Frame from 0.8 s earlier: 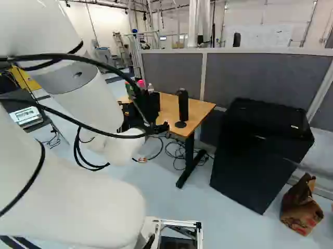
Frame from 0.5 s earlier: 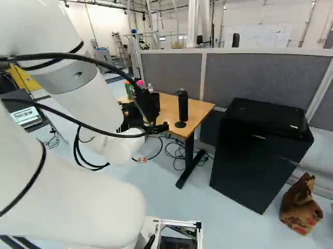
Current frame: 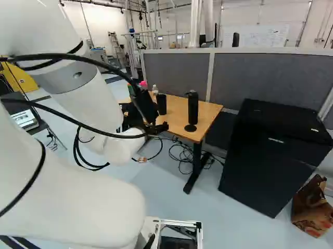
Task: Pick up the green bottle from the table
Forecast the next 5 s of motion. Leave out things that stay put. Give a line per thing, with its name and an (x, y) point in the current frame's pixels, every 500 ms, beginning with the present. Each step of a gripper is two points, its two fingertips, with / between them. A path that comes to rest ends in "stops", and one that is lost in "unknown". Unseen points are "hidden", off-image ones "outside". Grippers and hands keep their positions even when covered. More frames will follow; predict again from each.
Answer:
green bottle with orange cap: (132, 93) (140, 95) (148, 97) (157, 100) (158, 104) (159, 109) stops
black two-finger gripper: (143, 120)/(168, 126) (143, 120)/(168, 126) (143, 120)/(168, 126) (143, 120)/(168, 126) (143, 120)/(168, 126) (143, 120)/(167, 125) (144, 118)/(167, 123) (148, 115)/(169, 120) (151, 113)/(170, 117) (153, 112)/(171, 116) (155, 110)/(172, 113)

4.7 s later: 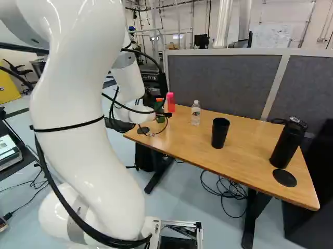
green bottle with orange cap: (160, 109) (160, 109) (160, 109) (163, 109) (162, 106) (160, 104) (157, 103) (155, 105) (154, 107) (154, 112) (153, 118)
black two-finger gripper: (154, 111)/(171, 115) (156, 109)/(172, 112) (158, 106)/(174, 109) (159, 106)/(169, 108) (158, 104)/(168, 106) (156, 102)/(166, 104) (153, 101)/(164, 103) (150, 103)/(162, 105) (150, 106)/(162, 108) (149, 110)/(161, 112) (148, 115)/(161, 117)

